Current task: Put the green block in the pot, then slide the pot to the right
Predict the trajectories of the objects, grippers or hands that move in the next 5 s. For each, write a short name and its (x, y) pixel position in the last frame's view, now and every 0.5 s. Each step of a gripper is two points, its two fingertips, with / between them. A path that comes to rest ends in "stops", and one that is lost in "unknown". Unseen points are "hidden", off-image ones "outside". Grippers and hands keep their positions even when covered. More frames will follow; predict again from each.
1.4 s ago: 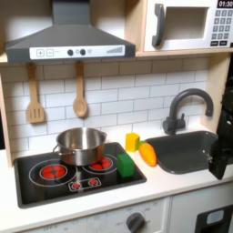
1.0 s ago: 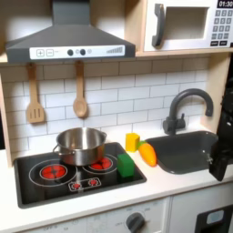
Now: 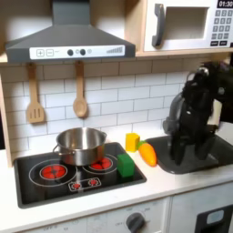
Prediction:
gripper: (176, 161)/(195, 157) (157, 153)/(176, 150) (140, 150)/(158, 146) (130, 150)/(148, 146) (124, 152)/(141, 149) (118, 156)/(135, 153) (115, 161)/(132, 157) (115, 163)/(132, 159) (115, 167)/(132, 163) (115, 171)/(132, 167) (116, 173)/(132, 169)

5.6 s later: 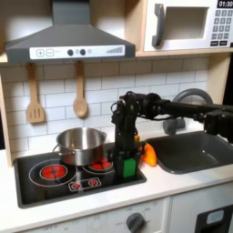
green block: (127, 166) (128, 157) (124, 145) (111, 134) (99, 126) (91, 125) (88, 126) (87, 128) (84, 137) (82, 146) (82, 148)
gripper: (119, 173)/(128, 170) (121, 164)/(130, 162) (116, 150)/(125, 148) (104, 134)/(113, 132) (89, 131)/(98, 129) (81, 129)/(90, 127) (79, 130)/(88, 128) (76, 131)/(89, 128) (74, 134)/(91, 130) (75, 142)/(92, 137) (79, 151)/(95, 146)

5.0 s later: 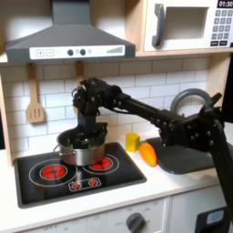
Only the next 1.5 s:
green block: (82, 148) (91, 149) (99, 151) (109, 152)
steel pot: (82, 146) (91, 148) (99, 149) (109, 150)
gripper: (79, 151)/(95, 146) (88, 152)/(105, 147) (98, 151)/(115, 146) (106, 153)/(124, 148)

